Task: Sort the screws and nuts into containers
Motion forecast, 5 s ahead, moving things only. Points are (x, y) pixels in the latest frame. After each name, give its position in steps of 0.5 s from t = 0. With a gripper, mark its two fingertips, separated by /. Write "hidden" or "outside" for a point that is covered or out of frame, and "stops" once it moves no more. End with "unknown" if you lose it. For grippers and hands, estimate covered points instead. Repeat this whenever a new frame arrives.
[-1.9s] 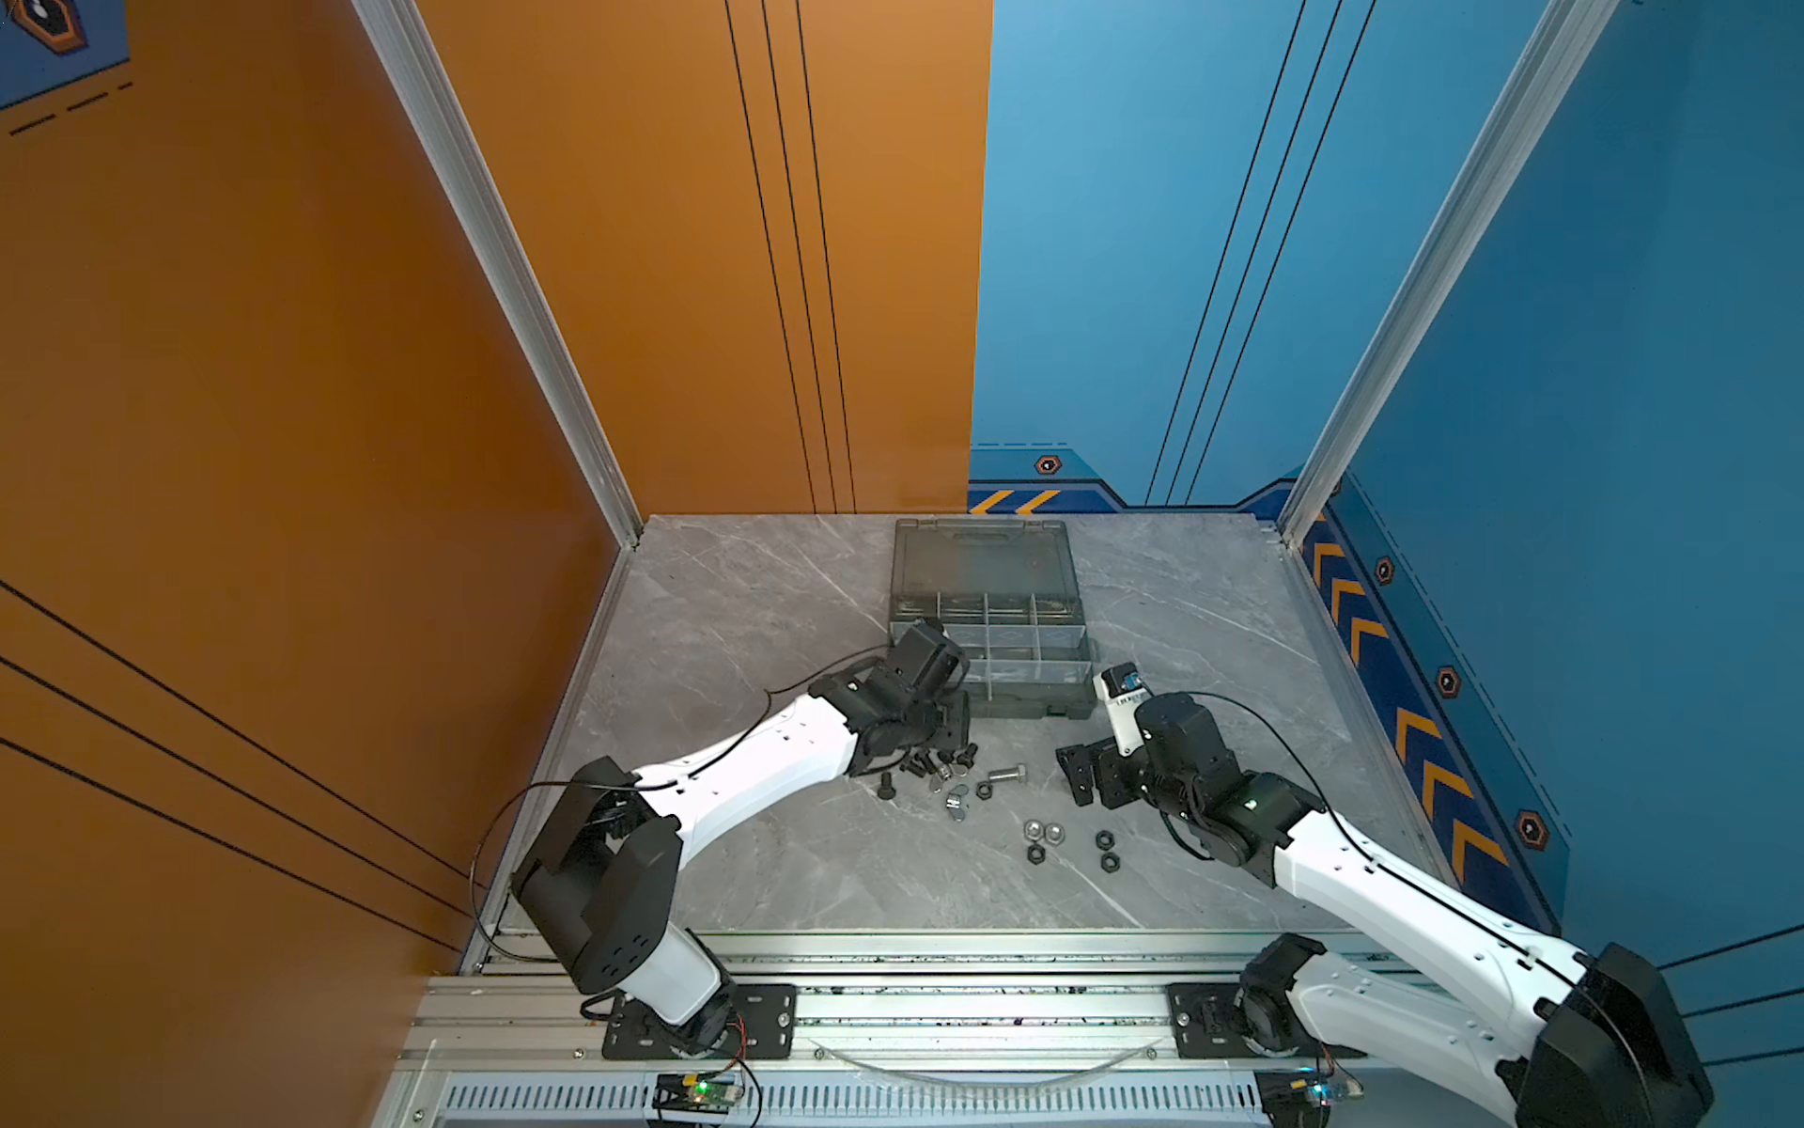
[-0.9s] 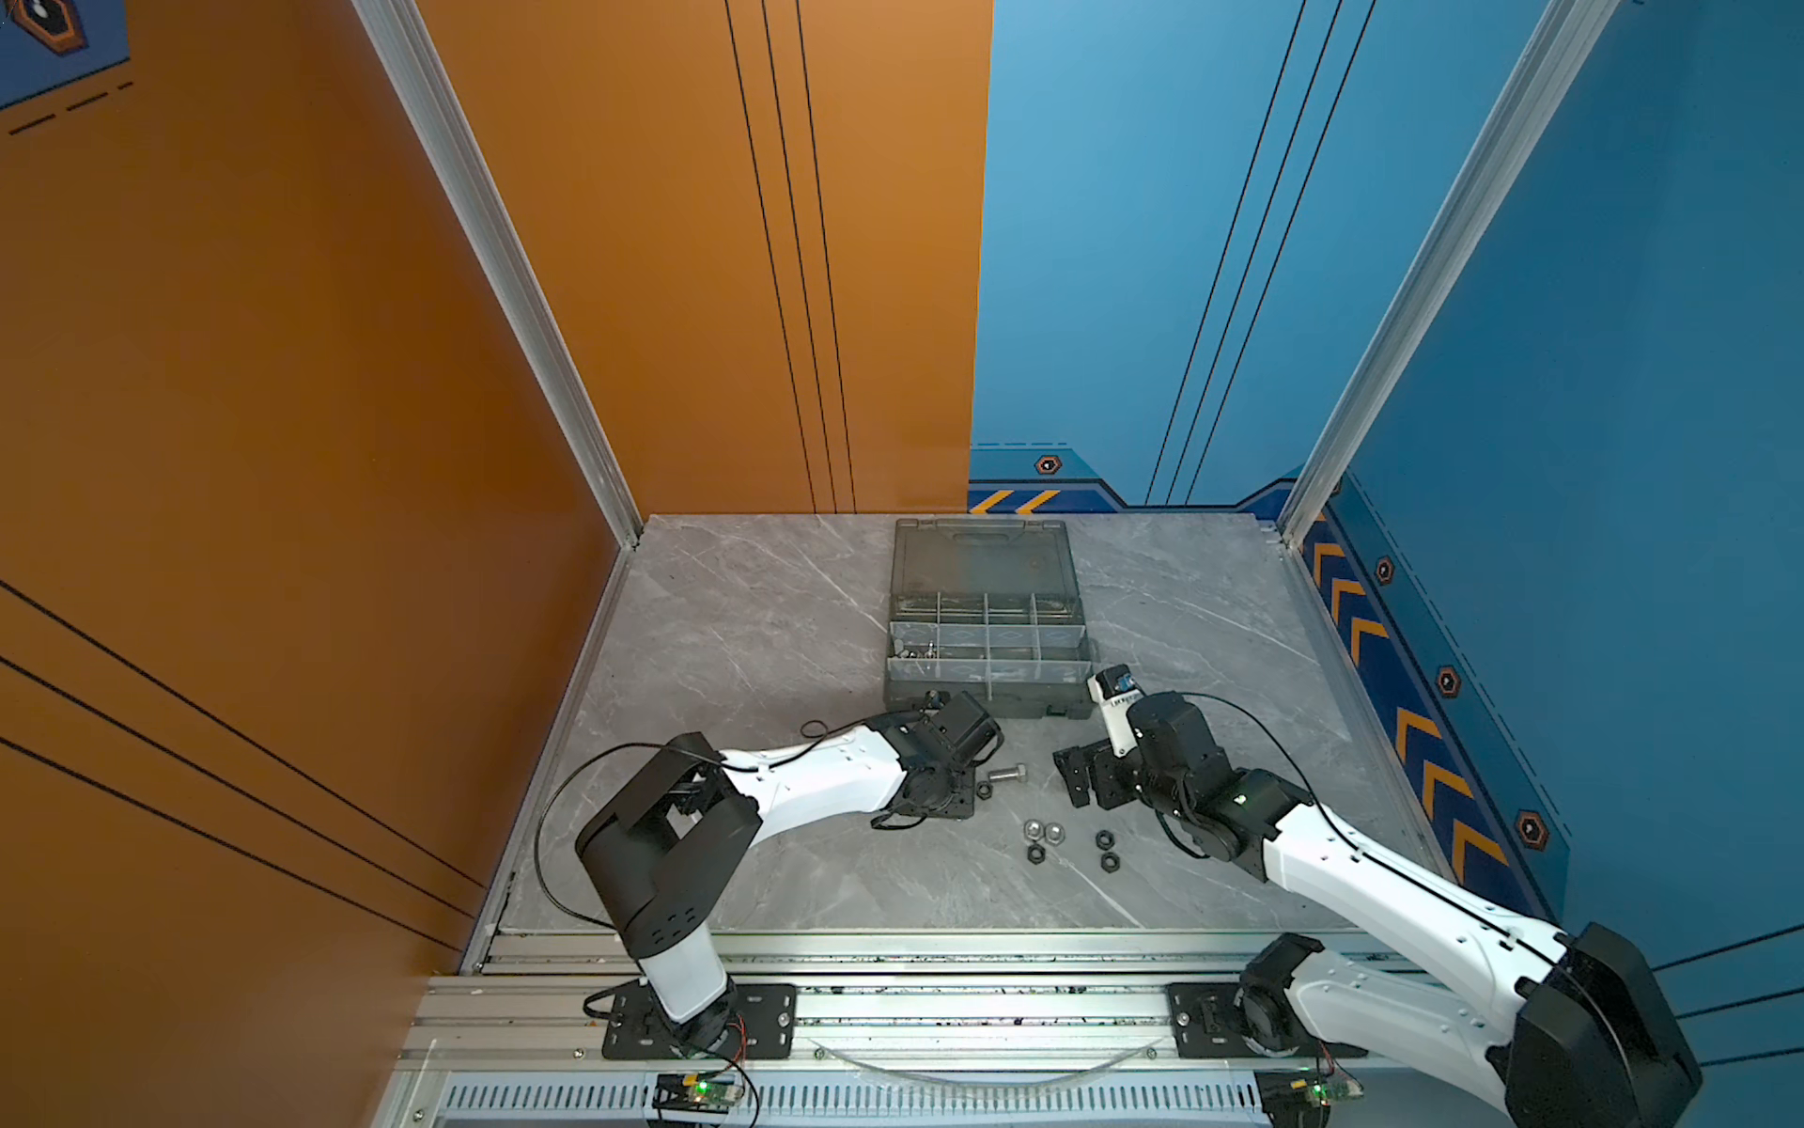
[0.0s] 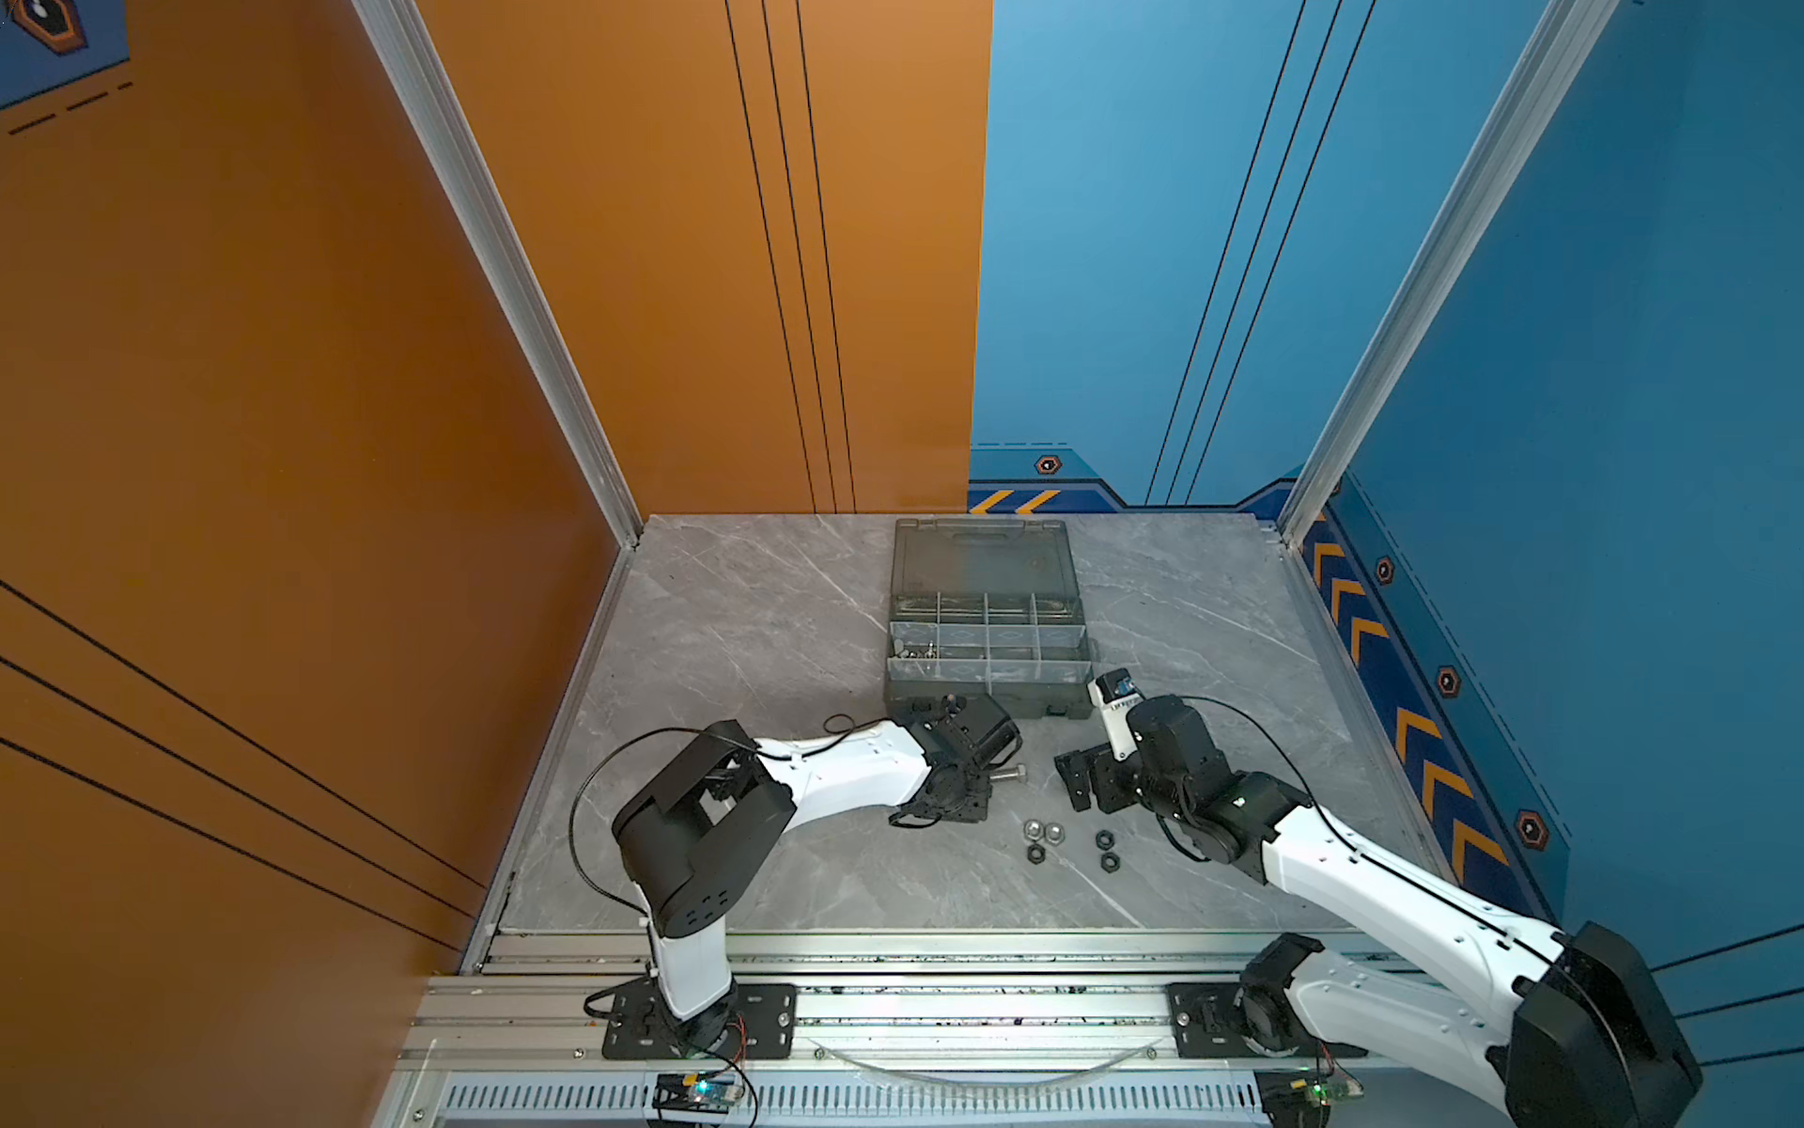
robot's left gripper: (942, 802)/(969, 804) (945, 802)/(962, 803) (950, 799)/(962, 801) (925, 708)/(937, 709) (903, 645)/(913, 645) (910, 644)/(920, 644) (908, 643)/(929, 641) (922, 635)/(952, 636) (943, 742)/(975, 752) (940, 767)/(972, 778) (941, 769)/(972, 780)

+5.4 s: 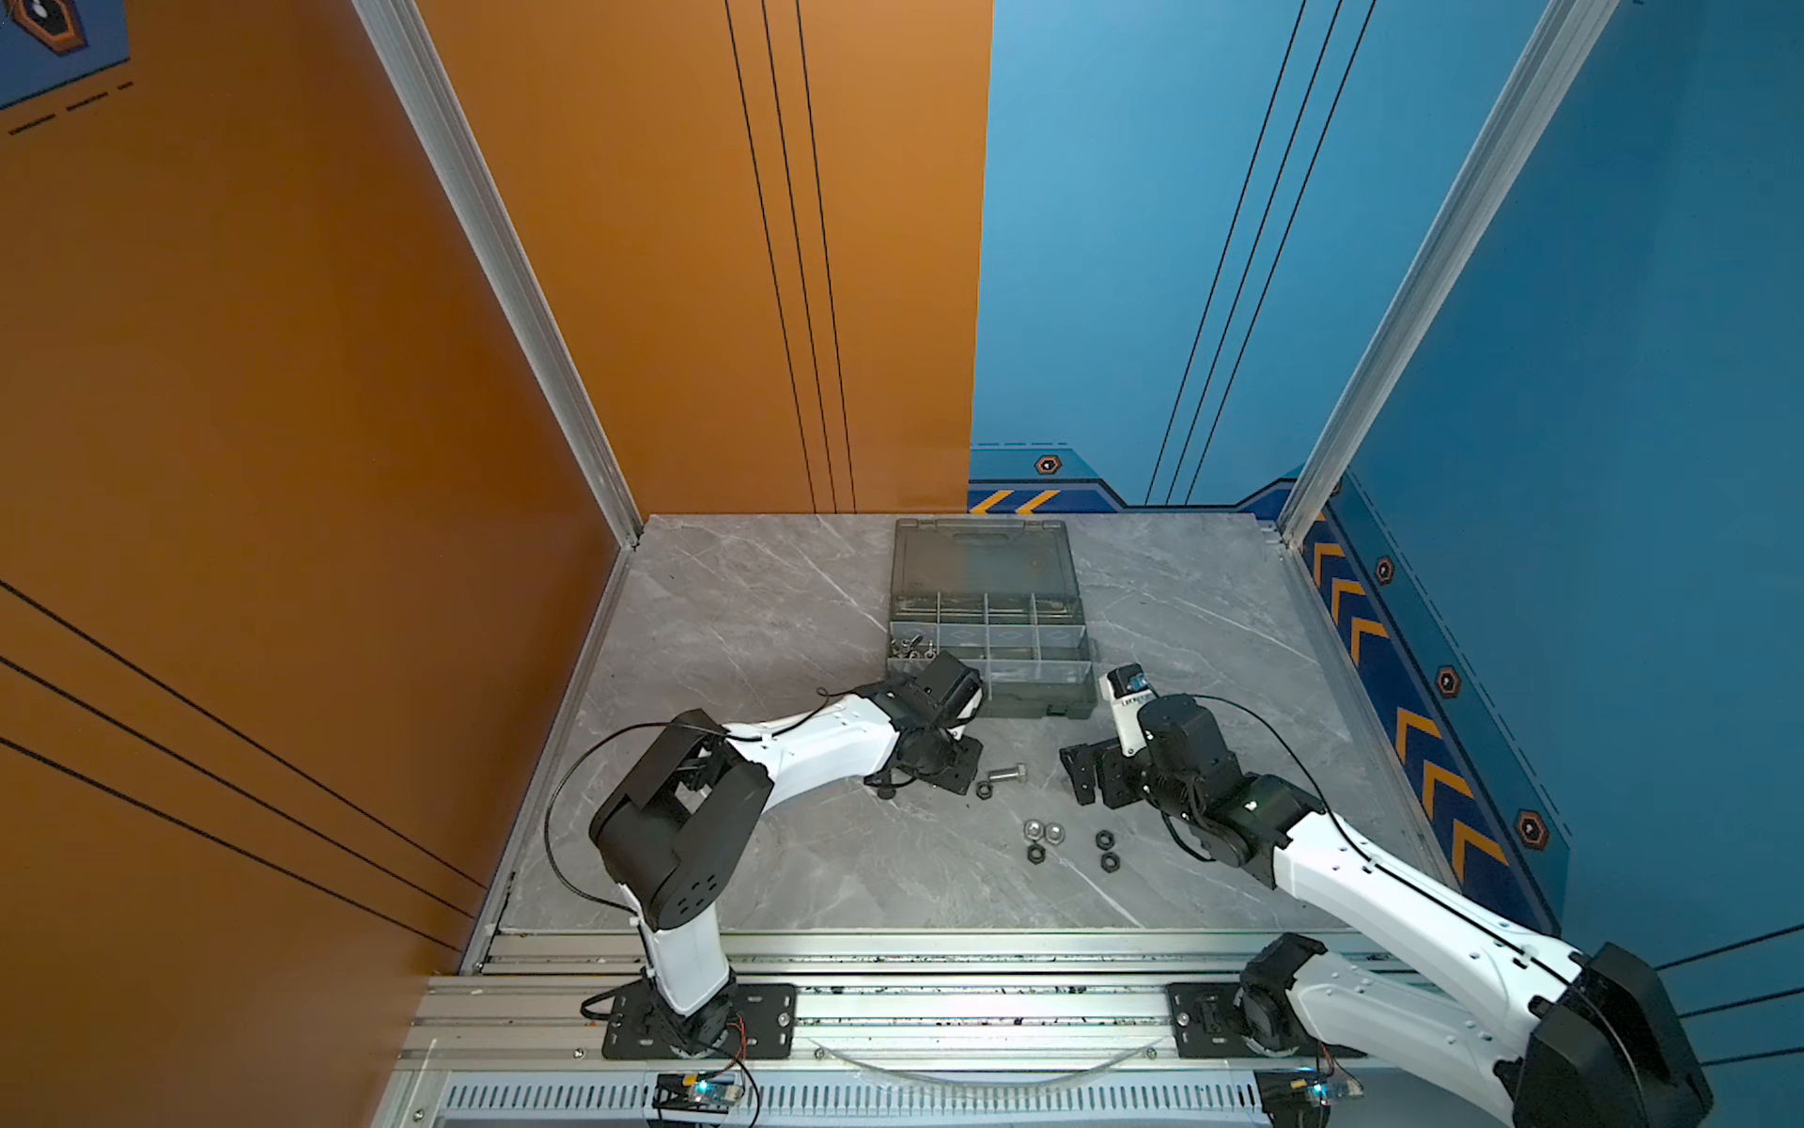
robot's left gripper: (943, 763)/(974, 774) (941, 765)/(972, 775) (941, 773)/(971, 784) (939, 783)/(970, 794) (943, 776)/(970, 785) (949, 779)/(958, 783) (936, 715)/(946, 716) (907, 622)/(917, 622) (912, 641)/(921, 640) stops

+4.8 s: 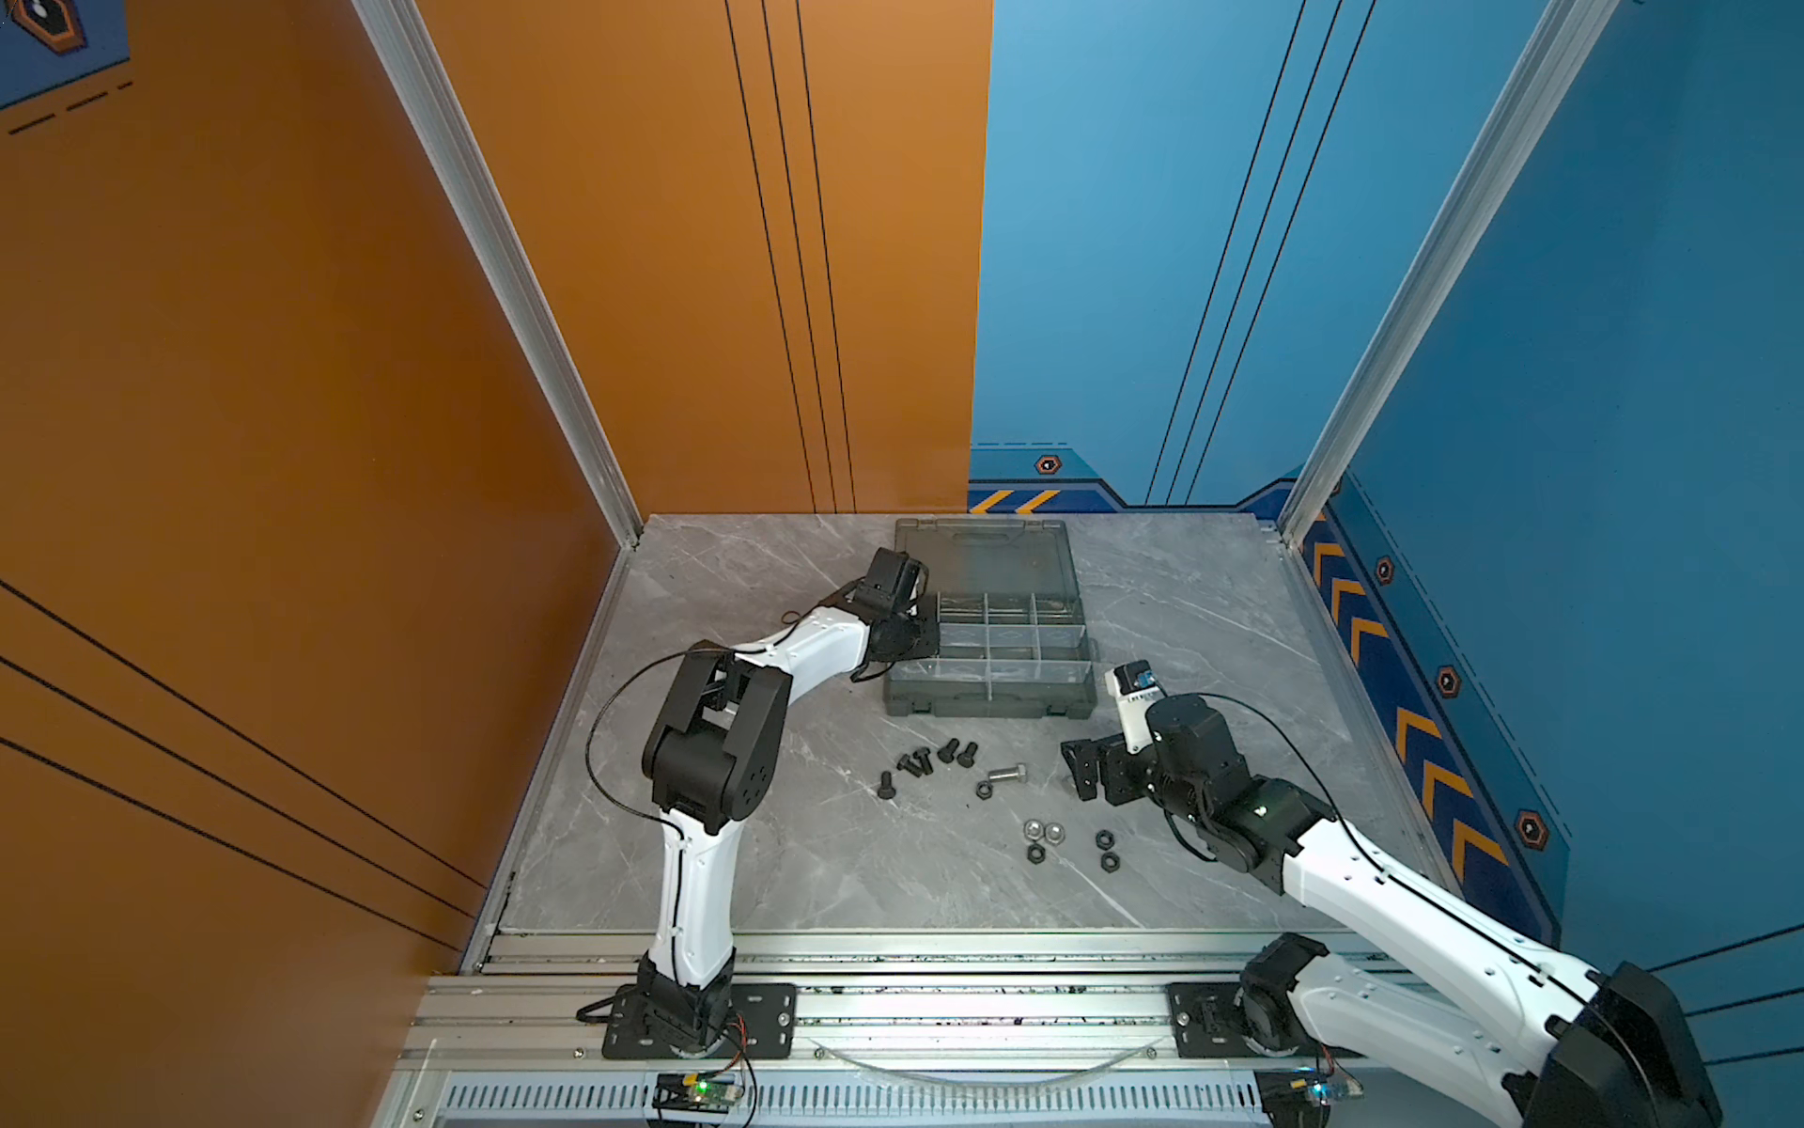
robot's left gripper: (922, 639)/(931, 638) (914, 640)/(938, 637) (917, 605)/(948, 603) (910, 682)/(954, 681) (892, 717)/(952, 712) (882, 730)/(948, 723) (864, 749)/(929, 740) (849, 753)/(913, 739) (839, 762)/(902, 745) stops
robot's right gripper: (1064, 748)/(1129, 729) (1063, 748)/(1129, 730) (1063, 749)/(1129, 730) (1057, 757)/(1120, 735) (1047, 765)/(1109, 743) (1035, 778)/(1092, 746) (1019, 784)/(1072, 744) (998, 778)/(1055, 758) (961, 790)/(1020, 782) stops

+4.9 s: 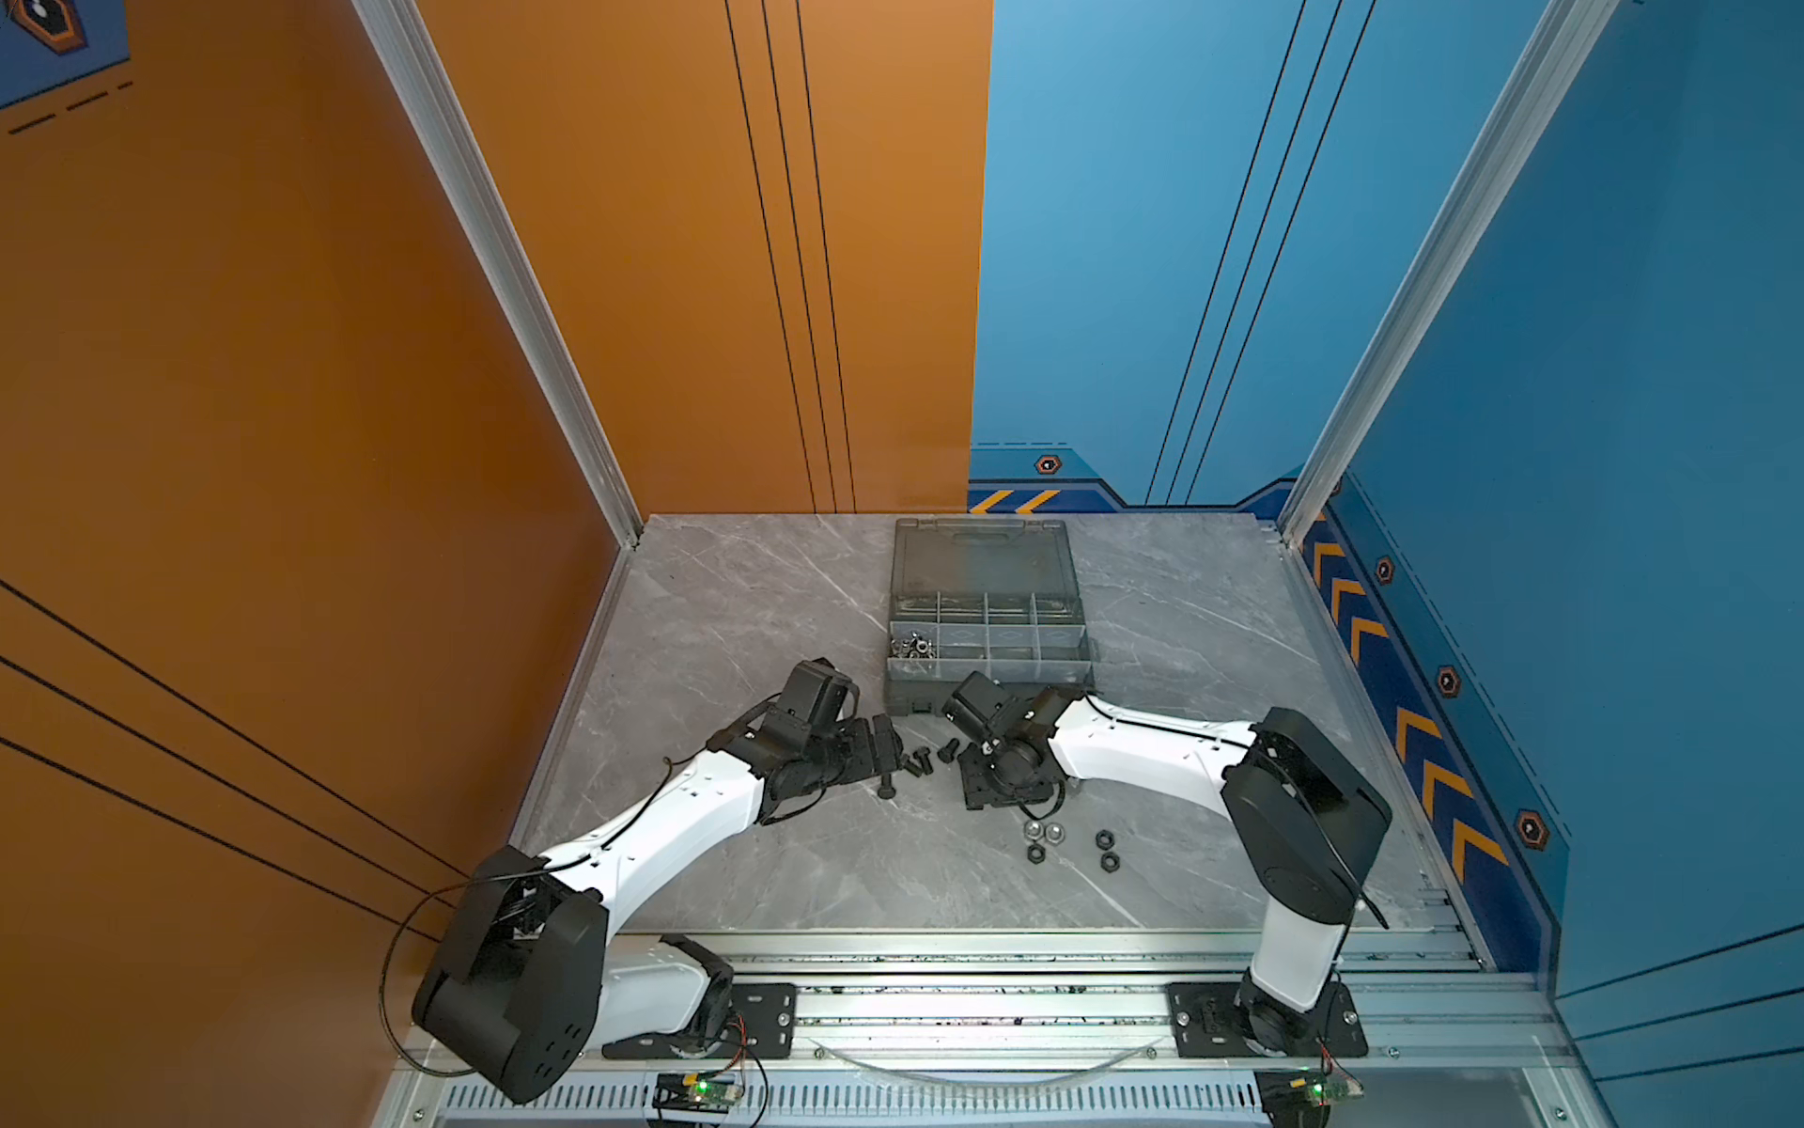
robot's right gripper: (971, 795)/(1011, 791) (971, 794)/(1004, 791) (972, 789)/(997, 787) (976, 786)/(992, 785) (977, 786)/(992, 785) (977, 786)/(991, 785) (957, 738)/(970, 735) (963, 613)/(976, 612) (957, 626)/(968, 625) (956, 626)/(979, 624) (986, 646)/(1016, 643)

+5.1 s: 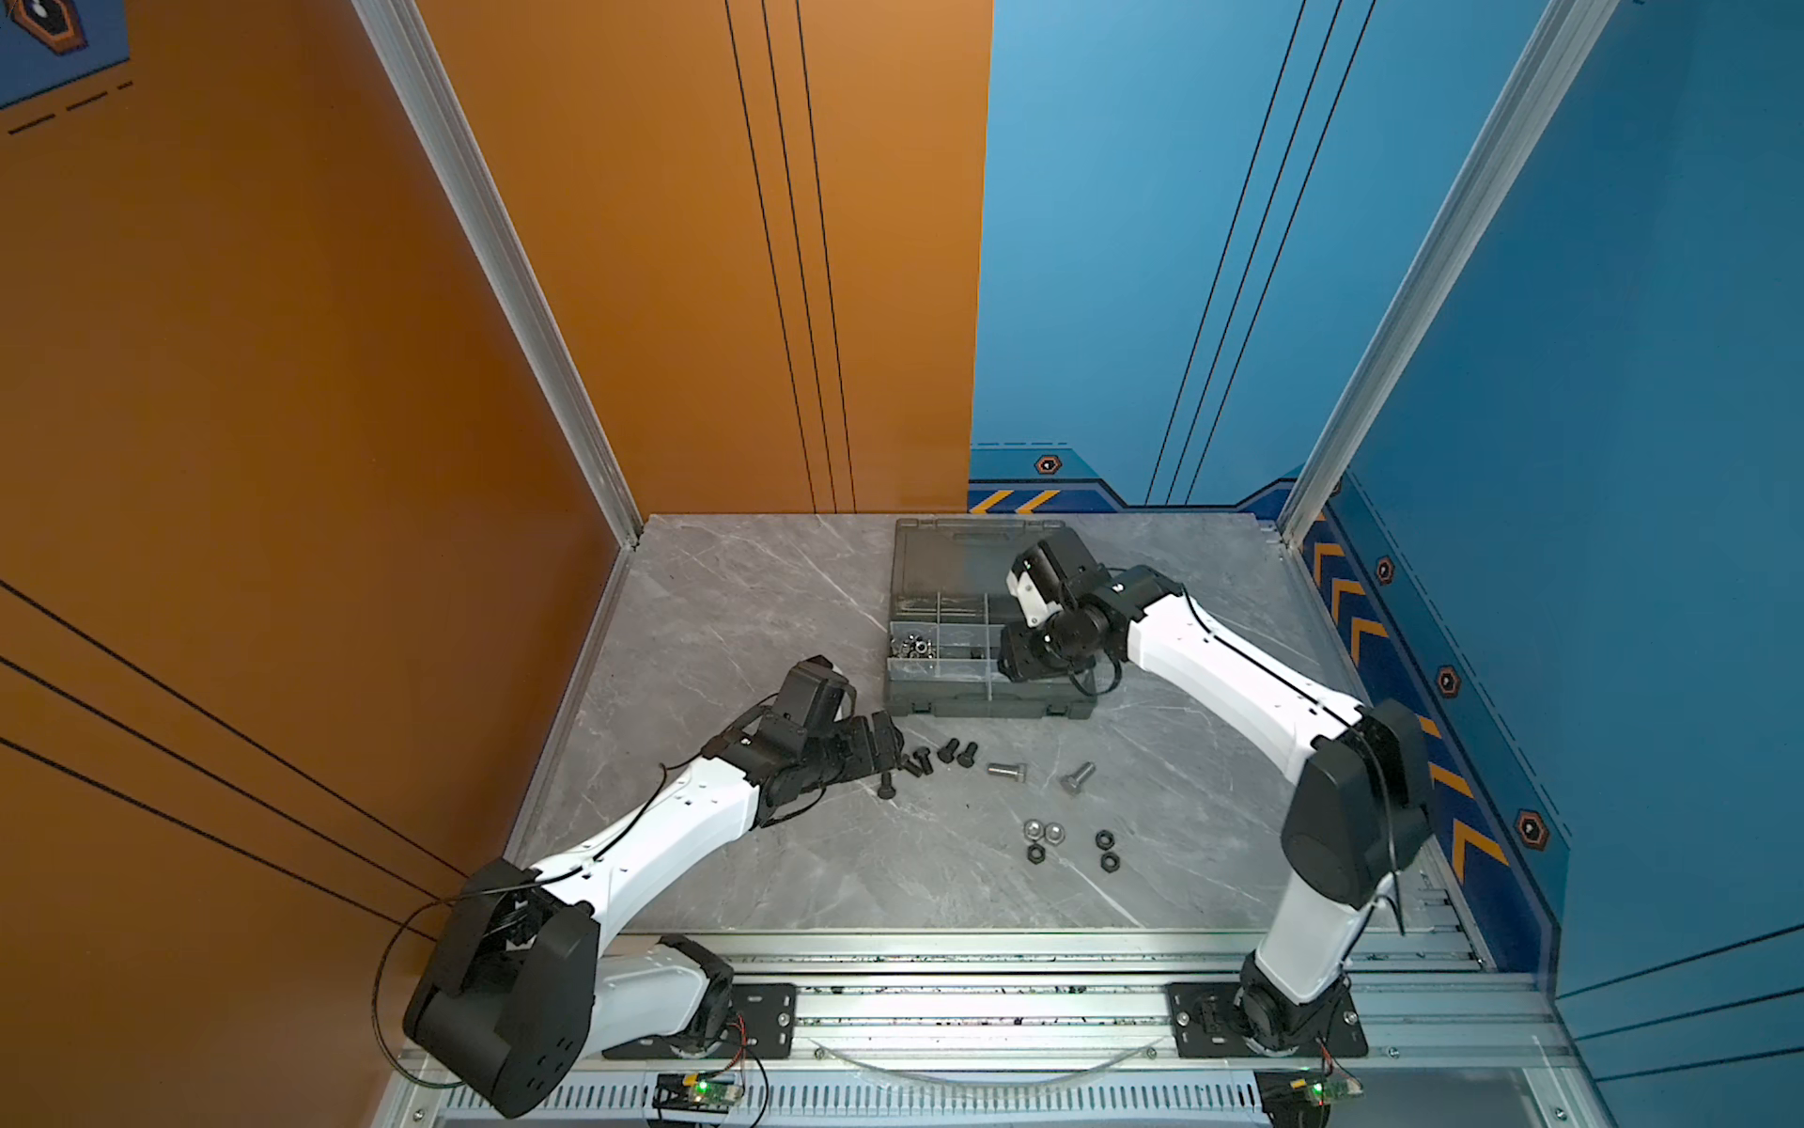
robot's right gripper: (1000, 669)/(1031, 665) (1032, 827)/(1068, 820) (1021, 851)/(1059, 846) (1023, 865)/(1060, 859) (1020, 859)/(1050, 854) (1023, 857)/(1043, 854) (1027, 852)/(1041, 850) (1000, 746)/(1013, 745) (982, 641)/(995, 640) (971, 644)/(984, 644) (966, 646)/(986, 646)

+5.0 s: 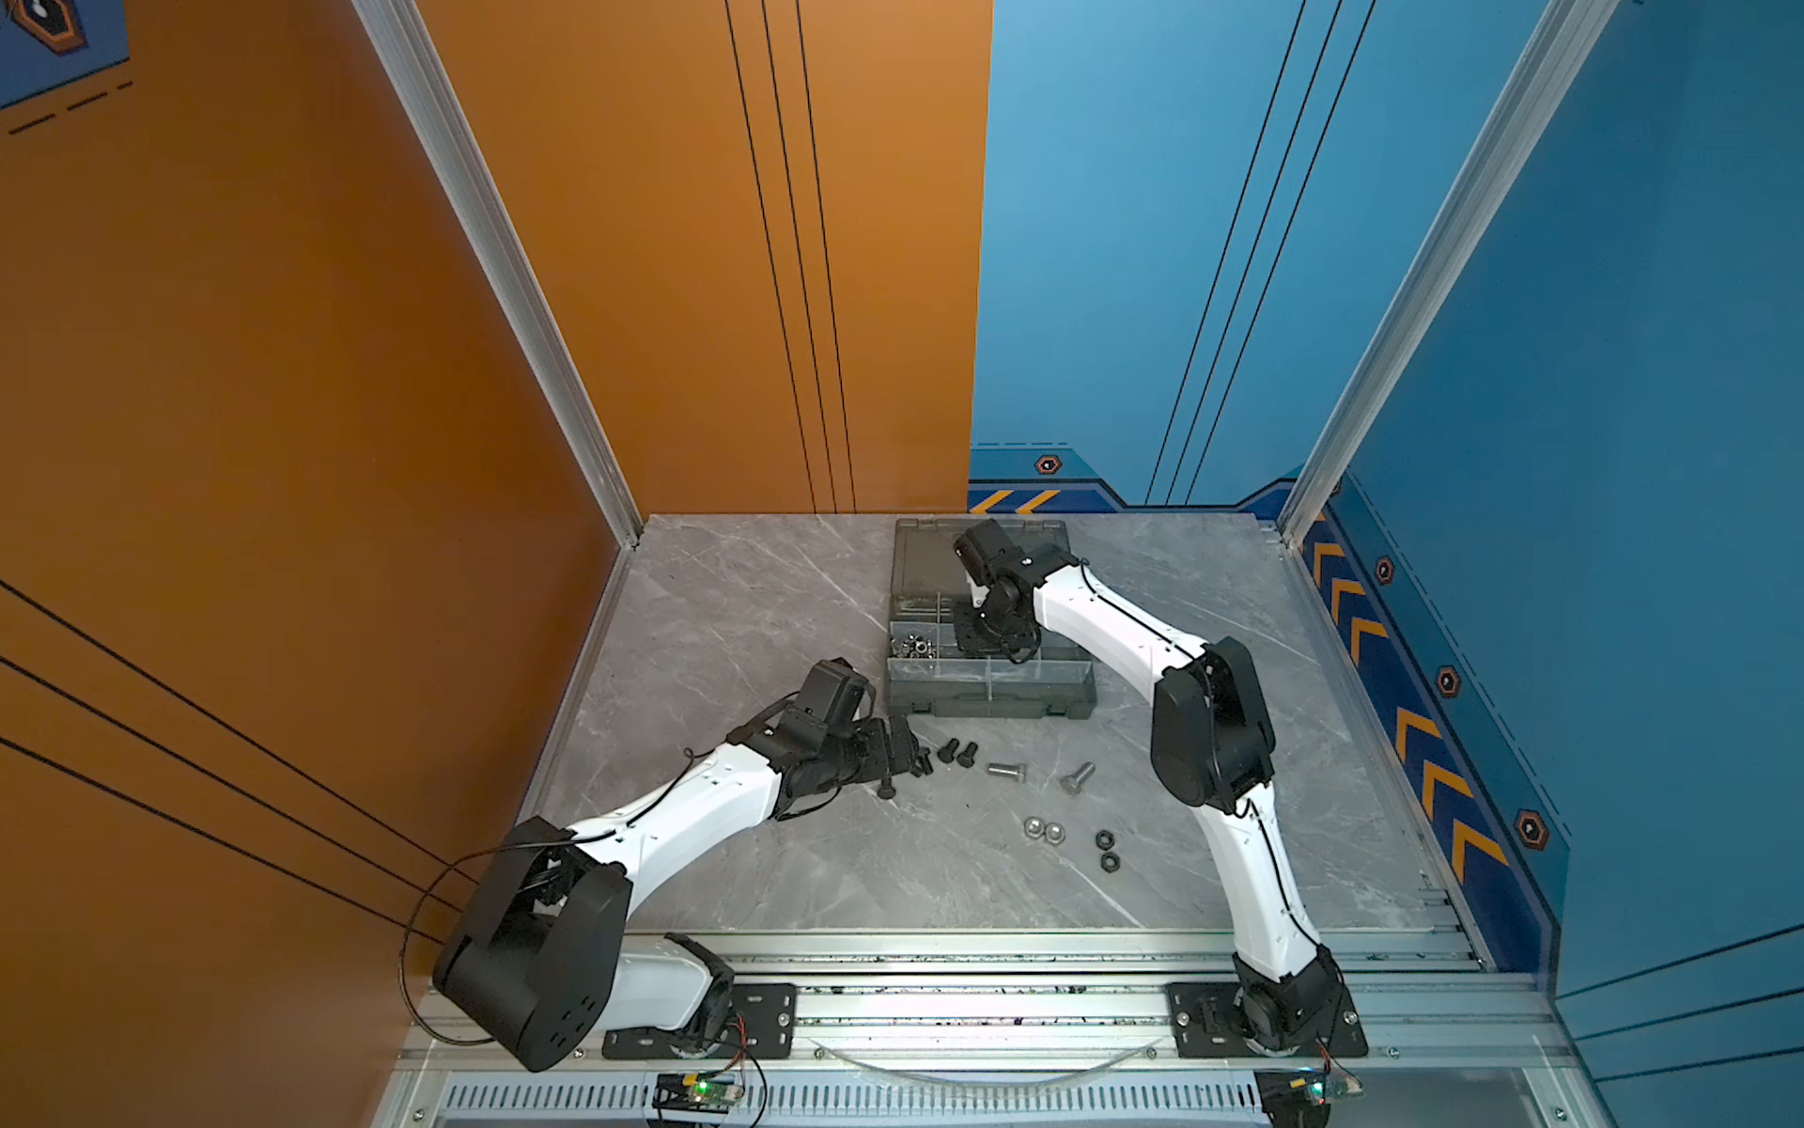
robot's right gripper: (966, 646)/(986, 646) (968, 642)/(997, 640) (1040, 714)/(1076, 712) (1095, 801)/(1134, 801) (1089, 824)/(1124, 824) (1083, 833)/(1114, 833) (1089, 838)/(1111, 838) (1090, 832)/(1104, 833) (1054, 735)/(1067, 736) (994, 643)/(1006, 644) (966, 640)/(978, 640)

